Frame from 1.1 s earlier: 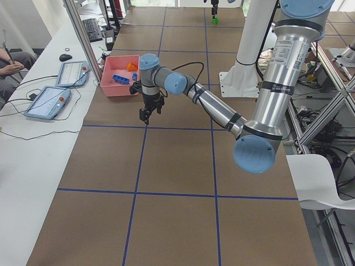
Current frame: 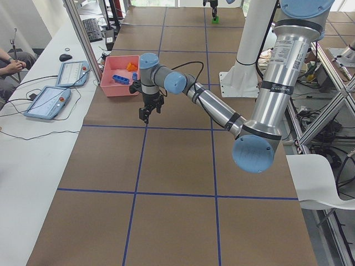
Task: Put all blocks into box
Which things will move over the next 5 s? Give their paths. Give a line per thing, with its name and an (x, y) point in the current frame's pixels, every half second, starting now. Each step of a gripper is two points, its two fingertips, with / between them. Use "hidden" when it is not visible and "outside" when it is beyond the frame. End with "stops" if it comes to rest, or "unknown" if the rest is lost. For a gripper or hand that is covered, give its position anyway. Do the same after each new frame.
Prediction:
green block: (215, 21) (206, 22) (196, 23) (185, 23) (167, 22) (154, 25) (141, 28) (133, 41) (128, 57) (129, 66) (132, 73)
robot's left gripper: (147, 123)/(158, 114) (147, 124)/(158, 114) (148, 135)/(159, 125) (153, 157)/(162, 143) (166, 176)/(173, 158) (174, 184)/(179, 164) stops
robot's right gripper: (215, 21)/(216, 19) (214, 21)/(214, 20) (203, 24)/(203, 23) (184, 24)/(185, 23) (166, 21)/(167, 20) (153, 21)/(154, 19) (140, 27)/(141, 25) (130, 41)/(132, 39) (126, 59)/(128, 57) (129, 72)/(131, 69) (131, 75)/(133, 72)

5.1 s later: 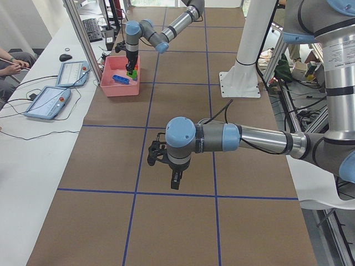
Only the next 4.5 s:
green block: (132, 74) (131, 80) stops
robot's left gripper: (176, 185)/(181, 164) (176, 185)/(181, 165) (175, 187)/(180, 166) (172, 192)/(177, 172) (170, 195)/(176, 175) (169, 195)/(175, 175) (169, 191)/(175, 171) stops
robot's right gripper: (131, 75)/(133, 72) (129, 75)/(134, 69) (128, 63)/(134, 56) (137, 38)/(140, 32) (153, 16)/(153, 10) (174, 4)/outside (188, 6)/(186, 0) stops

